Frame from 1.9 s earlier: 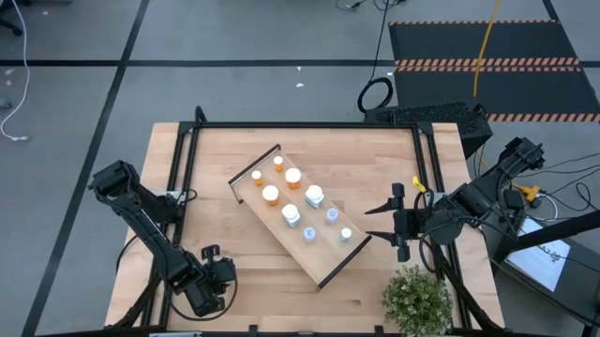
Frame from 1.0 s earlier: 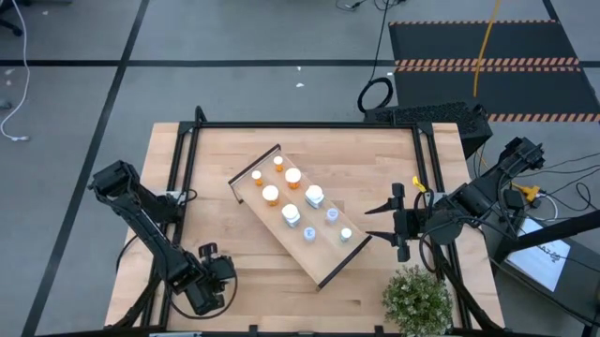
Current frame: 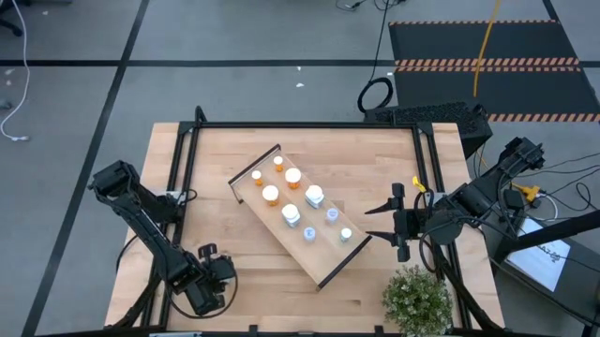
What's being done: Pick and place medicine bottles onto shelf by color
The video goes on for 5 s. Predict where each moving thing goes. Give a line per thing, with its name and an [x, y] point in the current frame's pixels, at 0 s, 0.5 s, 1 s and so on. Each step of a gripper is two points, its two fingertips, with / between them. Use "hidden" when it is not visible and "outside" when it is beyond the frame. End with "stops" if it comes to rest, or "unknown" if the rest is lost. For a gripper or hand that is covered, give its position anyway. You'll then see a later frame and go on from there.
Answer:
teal medicine bottle: [227, 276] [227, 276] [227, 276] [229, 277] [235, 279] [249, 277] [264, 268] [276, 254] [288, 240] [305, 236] [321, 242]
robot's left gripper: [225, 273]/[226, 282] [223, 274]/[225, 285] [223, 275]/[224, 284] [225, 273]/[227, 282] [231, 276]/[232, 285] [245, 273]/[245, 282] [265, 259]/[263, 270] [278, 243]/[276, 254] [289, 231]/[287, 242] [308, 227]/[306, 238] [320, 240]/[318, 251]

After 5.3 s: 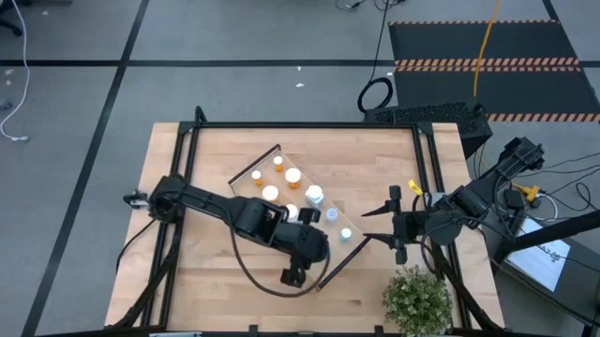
teal medicine bottle: [346, 235] [346, 235] [346, 235] [346, 235] [346, 235] [346, 235] hidden [347, 232] hidden hidden [361, 220]
robot's left gripper: [321, 248]/[319, 259] [319, 250]/[316, 260] [320, 251]/[317, 261] [321, 246]/[317, 260] [316, 262]/[313, 275] [280, 264]/[280, 275] [277, 253]/[278, 260] [277, 255]/[278, 262] [262, 246]/[262, 253] stops
robot's right gripper: [363, 234]/[362, 217] [364, 234]/[362, 217] [364, 234]/[363, 217] [365, 233]/[363, 216] [365, 233]/[363, 216] [343, 252]/[341, 233] [322, 276]/[320, 258] [321, 261]/[321, 245] [319, 260]/[320, 244] [321, 261]/[322, 248] [322, 261]/[322, 250]

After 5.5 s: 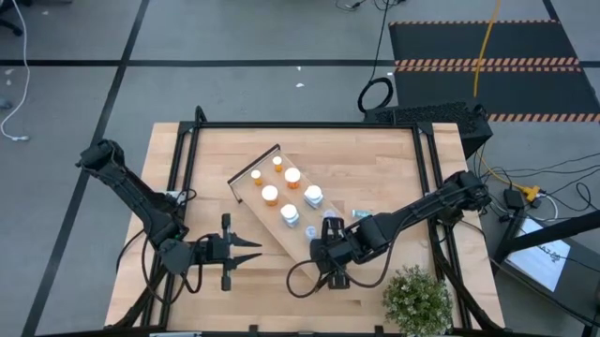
robot's left gripper: [262, 247]/[262, 255] [262, 247]/[262, 255] [274, 248]/[275, 257] [319, 250]/[321, 271] [328, 253]/[328, 269] [328, 256]/[329, 269] [328, 256]/[329, 267] [327, 258]/[327, 268] [324, 254]/[324, 264] stops
robot's right gripper: [323, 261]/[323, 254] [323, 260]/[322, 253] [319, 269]/[317, 260] [325, 265]/[322, 257] [325, 264]/[322, 256] [325, 264]/[322, 256] [325, 264]/[322, 256] [337, 263]/[330, 248] [358, 246]/[352, 229] stops

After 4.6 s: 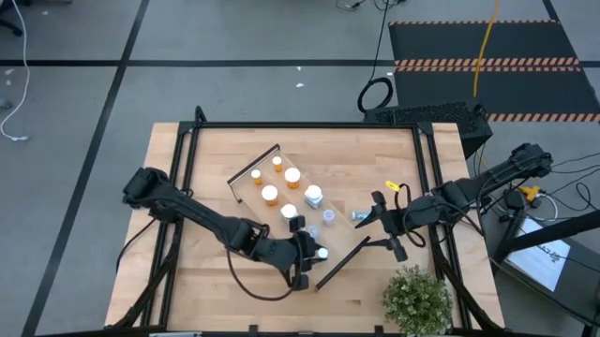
robot's left gripper: [325, 250]/[325, 259] [324, 251]/[324, 260] [324, 248]/[324, 265] [321, 243]/[321, 263] [303, 232]/[304, 253] [289, 233]/[292, 253] stops
robot's right gripper: [361, 245]/[356, 229] [361, 245]/[356, 229] [362, 245]/[356, 229] [360, 234]/[357, 218] [362, 205]/[365, 190] [358, 214]/[358, 201] [356, 217]/[354, 205] [355, 220]/[353, 208] [355, 223]/[354, 211] [356, 220]/[355, 213] [357, 218]/[357, 212]

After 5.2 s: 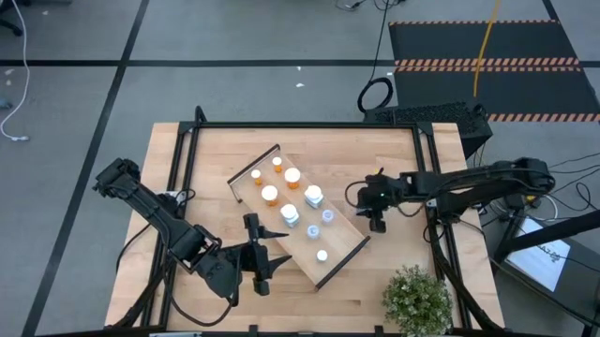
teal medicine bottle: hidden [367, 195] [367, 198] [368, 201] [370, 206] [348, 228] [346, 230] [345, 232] [345, 231] [350, 227] [353, 224]
robot's left gripper: [289, 235]/[292, 255] [289, 235]/[292, 256] [289, 235]/[293, 256] [290, 235]/[293, 256] [291, 236]/[294, 256] [291, 236]/[294, 257] [291, 236]/[294, 257] [293, 231]/[296, 252] [293, 231]/[296, 252] [299, 224]/[304, 244] [334, 218]/[340, 239]
robot's right gripper: [357, 215]/[356, 208] [362, 200]/[362, 193] [361, 202]/[359, 194] [367, 208]/[363, 199] [369, 212]/[364, 203] [348, 232]/[343, 224] [348, 238]/[342, 231] [345, 236]/[340, 229] [341, 237]/[336, 230] [346, 232]/[342, 225] [351, 229]/[347, 221]

